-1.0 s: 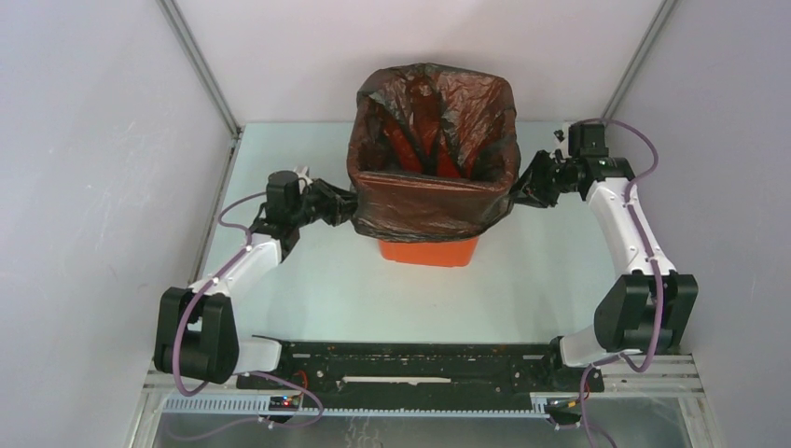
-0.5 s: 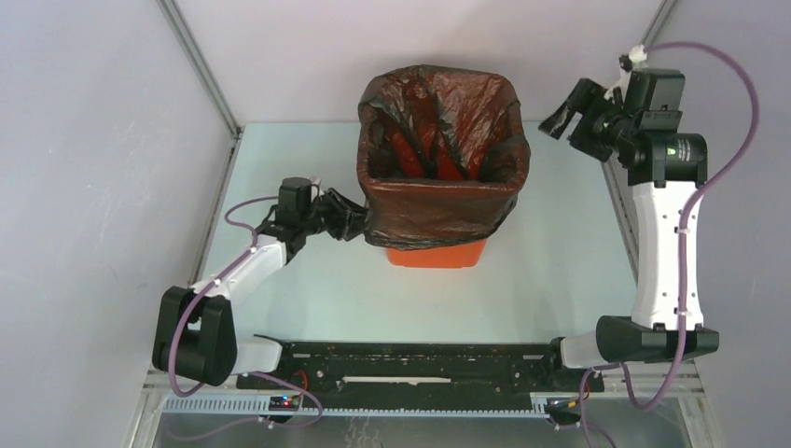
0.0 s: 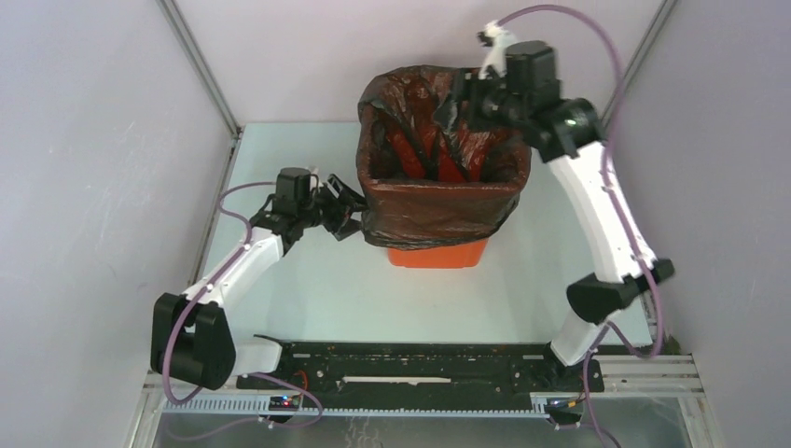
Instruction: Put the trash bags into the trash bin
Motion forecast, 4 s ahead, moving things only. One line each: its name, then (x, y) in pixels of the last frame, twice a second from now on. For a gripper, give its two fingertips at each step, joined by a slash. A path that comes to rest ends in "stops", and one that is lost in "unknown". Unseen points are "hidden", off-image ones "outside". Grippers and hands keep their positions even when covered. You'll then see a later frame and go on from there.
robot's left gripper: (366, 225)/(376, 206) (352, 229)/(370, 208) (342, 231)/(361, 210) (343, 226)/(362, 205) (332, 219)/(349, 198) (337, 219)/(352, 197) (348, 222)/(363, 200) (325, 219)/(346, 198) (235, 164)/(267, 146)
robot's right gripper: (436, 117)/(463, 114) (418, 135)/(445, 132) (421, 113)/(451, 112) (422, 132)/(453, 130) (439, 147)/(470, 146) (412, 168)/(442, 163) (403, 173)/(432, 170) (414, 131)/(448, 129) (530, 139)/(574, 132)

